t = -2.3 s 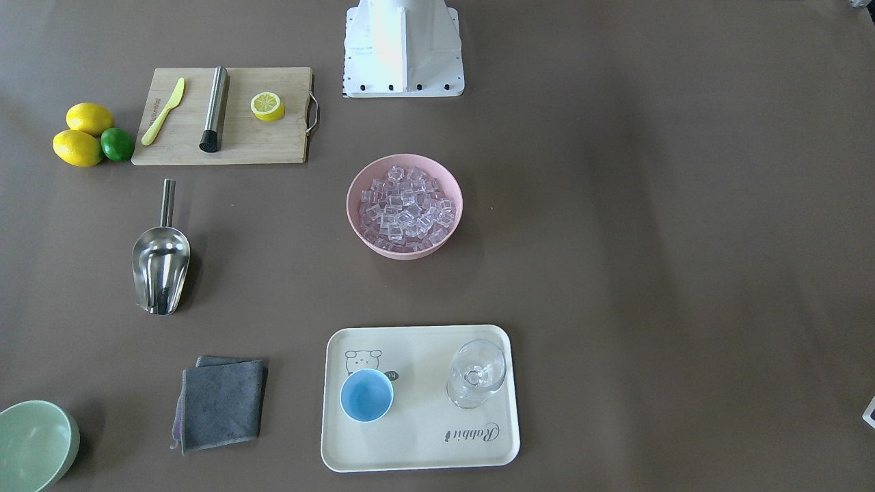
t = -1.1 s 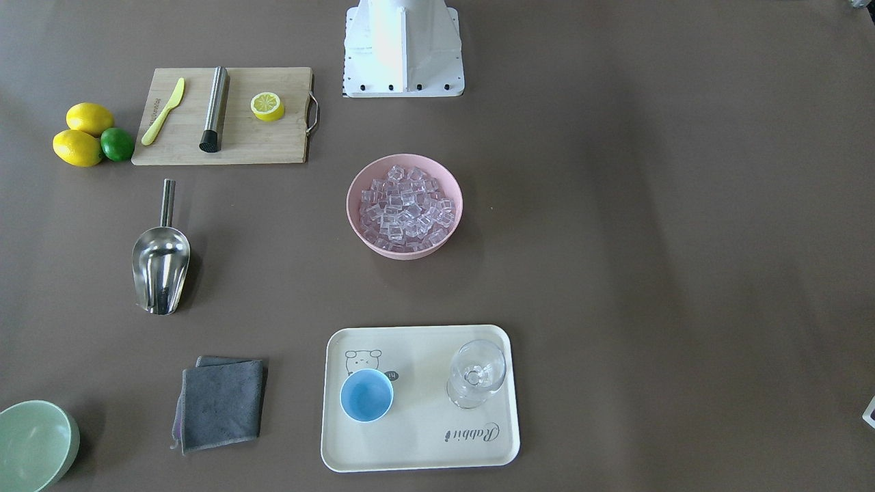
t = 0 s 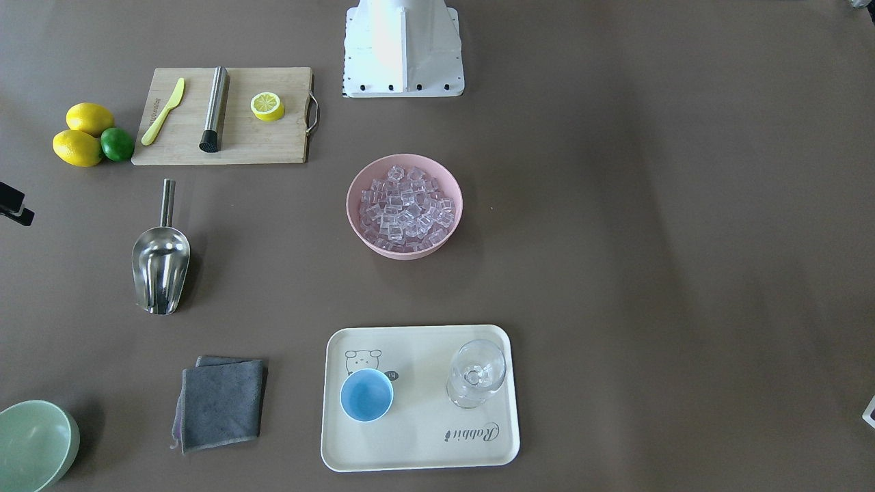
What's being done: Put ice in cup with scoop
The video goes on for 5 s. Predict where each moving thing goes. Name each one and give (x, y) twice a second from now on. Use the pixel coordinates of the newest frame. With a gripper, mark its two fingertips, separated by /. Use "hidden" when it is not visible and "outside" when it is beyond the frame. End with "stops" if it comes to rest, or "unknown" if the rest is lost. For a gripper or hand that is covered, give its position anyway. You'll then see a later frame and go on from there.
metal ice scoop: (161, 256) (161, 256) (161, 256) (161, 255) (161, 253) (161, 251) (160, 246) (149, 226) (140, 207) (157, 184) (175, 160)
robot's left gripper: outside outside outside (868, 194)/(818, 188) (779, 219)/(732, 198) (658, 232)/(623, 196) (597, 224)/(570, 185) (571, 221)/(547, 181) (538, 215)/(518, 175) (512, 226)/(496, 186) (494, 238)/(480, 199)
robot's right gripper: (29, 220)/outside (137, 211)/(87, 213) (189, 196)/(140, 199) (194, 200)/(147, 203) (195, 204)/(152, 206) (188, 204)/(171, 205) (181, 195)/(170, 195) (154, 179)/(142, 181) (136, 160)/(123, 165) (109, 151)/(98, 159) (102, 138)/(95, 148)

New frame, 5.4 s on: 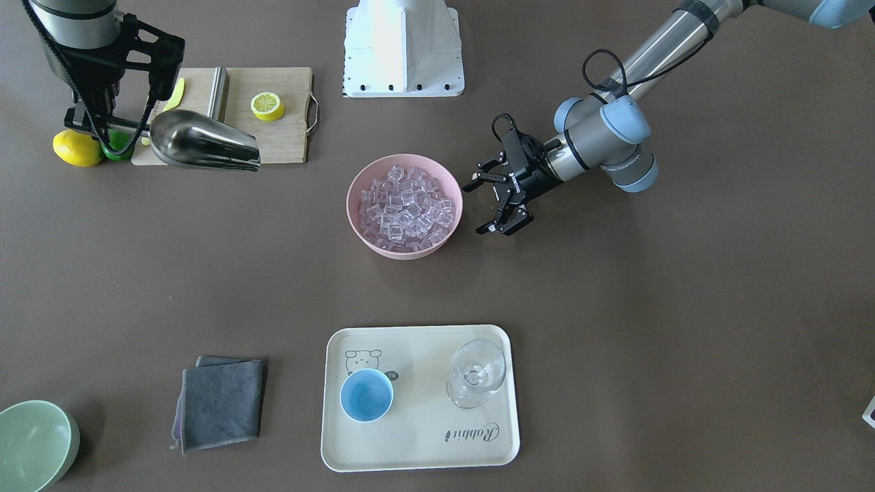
metal ice scoop: (190, 139) (218, 148) (247, 157) (268, 166) (288, 174) (308, 183) (324, 189) (339, 196) (346, 194) (346, 191) (340, 187)
robot's left gripper: (472, 232)/(460, 194) (458, 231)/(448, 193) (452, 235)/(441, 196) (448, 237)/(438, 199) stops
robot's right gripper: (109, 129)/(105, 139) (132, 136)/(130, 147) (166, 150)/(165, 162) (197, 163)/(197, 176) (230, 167)/(231, 179) (244, 175)/(245, 187) (253, 178)/(254, 191) (272, 180)/(272, 193) (282, 184)/(282, 196) (275, 171)/(276, 184) (257, 157)/(257, 170)

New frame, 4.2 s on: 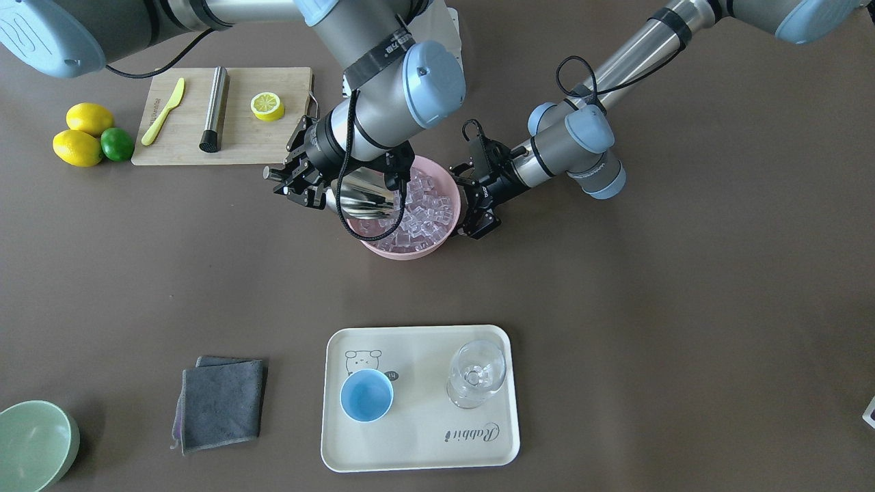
metal ice scoop: (349, 193) (343, 189) (337, 185) (342, 195) (348, 207) (351, 218) (351, 225) (350, 220) stops
robot's right gripper: (280, 178)/(280, 191) (266, 162)/(266, 175) (256, 160)/(256, 173) (266, 175)/(265, 188) (277, 186)/(276, 198) (284, 199)/(283, 211) (287, 208)/(285, 220) (288, 200)/(287, 211) (289, 204)/(287, 215) (292, 203)/(289, 213) (291, 196)/(288, 206)

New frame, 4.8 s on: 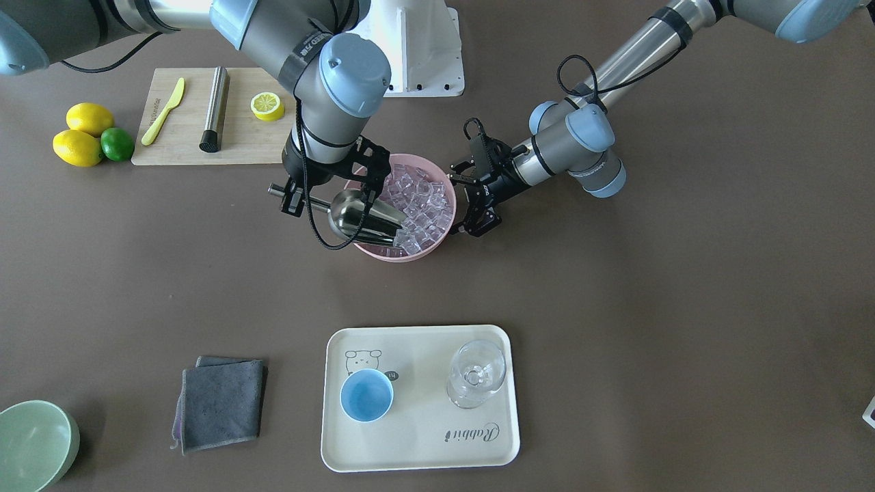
metal ice scoop: (354, 216) (360, 218) (366, 221) (369, 219) (371, 215) (373, 211) (380, 208) (384, 208) (387, 212) (389, 213) (390, 204)
clear ice cube: (420, 239) (422, 240) (424, 241) (426, 241) (429, 239) (431, 237) (438, 234) (442, 234) (446, 235) (456, 240) (491, 262)
clear ice cube: (401, 238) (406, 240) (411, 241) (415, 239) (418, 234) (421, 230) (429, 226) (433, 226) (436, 228) (438, 228) (440, 219)
robot's right gripper: (290, 198)/(287, 208) (299, 197)/(295, 206) (305, 200)/(301, 209) (305, 199)/(300, 209) (305, 194)/(300, 204) (311, 190)/(307, 200) (319, 187)/(316, 196) (326, 193)/(322, 202) (331, 198)/(327, 207) stops

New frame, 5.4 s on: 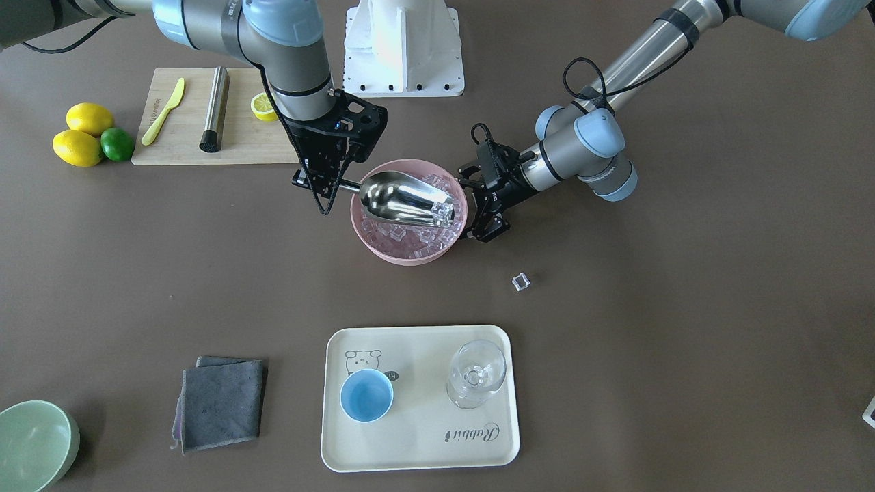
metal ice scoop: (391, 197) (384, 199) (370, 207) (315, 249) (306, 286) (308, 313) (313, 316) (317, 312) (321, 307) (310, 305) (244, 294)
clear ice cube: (442, 212) (400, 207) (358, 208) (309, 241) (302, 272) (305, 298) (311, 305) (314, 309) hidden (376, 398) (377, 399)
robot's left gripper: (452, 237)/(442, 198) (457, 239)/(446, 199) (494, 245)/(480, 204) (543, 246)/(521, 206) (561, 265)/(536, 226) (621, 277)/(587, 241) (702, 272)/(657, 243) (778, 247)/(728, 226) (850, 216)/(797, 206) outside/(842, 181) outside/(861, 169)
robot's right gripper: (336, 187)/(331, 196) (347, 174)/(340, 183) (319, 190)/(311, 200) (280, 209)/(268, 218) (268, 218)/(255, 226) (281, 243)/(268, 250) (288, 252)/(275, 257) (287, 227)/(273, 233) (286, 226)/(272, 232) (287, 229)/(274, 236) (241, 226)/(227, 232)

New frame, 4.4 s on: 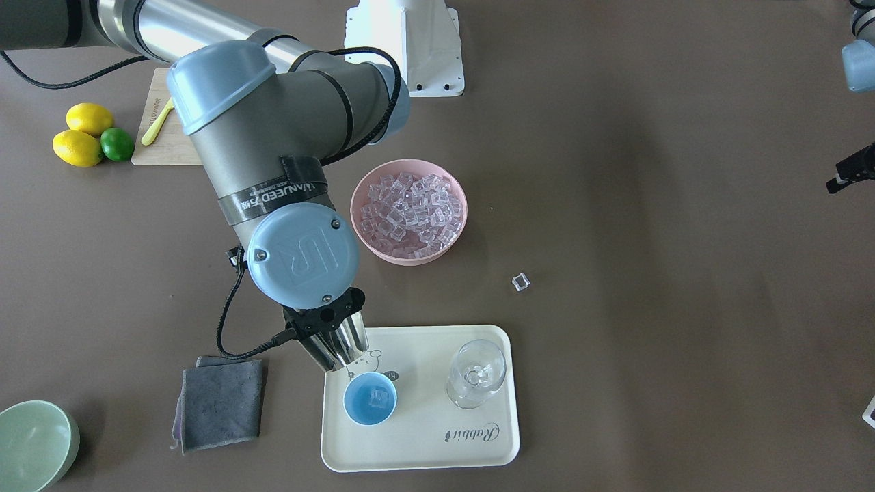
metal ice scoop: (325, 307) (260, 296) (194, 285) (133, 275) (125, 285) (116, 295) stops
robot's left gripper: outside/(831, 185) outside/(861, 170) outside/(862, 169) stops
robot's right gripper: (289, 229)/(276, 235) (258, 228)/(244, 235) (177, 203)/(162, 207) (129, 208)/(115, 209) (122, 217)/(109, 217) (133, 233)/(121, 232) (148, 235)/(131, 234) (164, 234)/(113, 233) (115, 244)/(57, 243) outside outside

